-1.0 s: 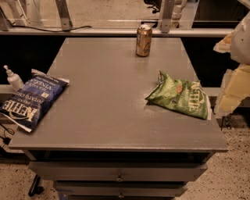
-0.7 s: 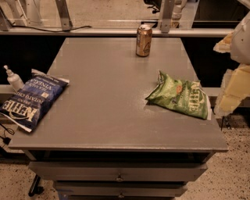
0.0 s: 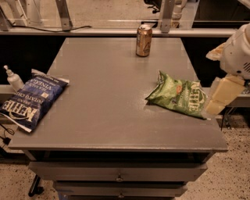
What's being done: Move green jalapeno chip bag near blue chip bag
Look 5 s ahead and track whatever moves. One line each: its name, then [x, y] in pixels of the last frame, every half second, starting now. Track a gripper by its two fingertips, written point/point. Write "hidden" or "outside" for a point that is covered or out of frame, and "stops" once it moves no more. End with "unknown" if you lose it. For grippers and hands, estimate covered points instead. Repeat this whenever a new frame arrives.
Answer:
green jalapeno chip bag: [180, 96] [180, 96] [180, 96] [180, 95] [177, 91] [167, 89] [157, 86] [146, 84] [132, 84] [111, 83] [93, 86]
robot gripper: [205, 116]/[207, 56] [189, 116]/[195, 63] [174, 116]/[183, 71] [166, 108]/[173, 80] [164, 96]/[167, 87] [155, 92]/[157, 83] [145, 88]/[148, 80] [134, 85]/[137, 77] [121, 84]/[124, 77] [100, 84]/[103, 76] [82, 87]/[84, 79]

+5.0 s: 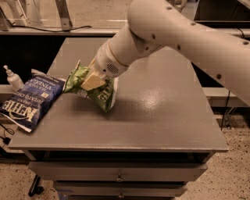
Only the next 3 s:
green jalapeno chip bag: [93, 86] [81, 88] [70, 92] [65, 96] [65, 98] stops
robot gripper: [82, 87]/[84, 79] [69, 90]/[72, 82] [58, 93]/[61, 85] [54, 101]/[57, 85] [54, 111]/[59, 76] [57, 115]/[64, 68] [64, 111]/[70, 63]

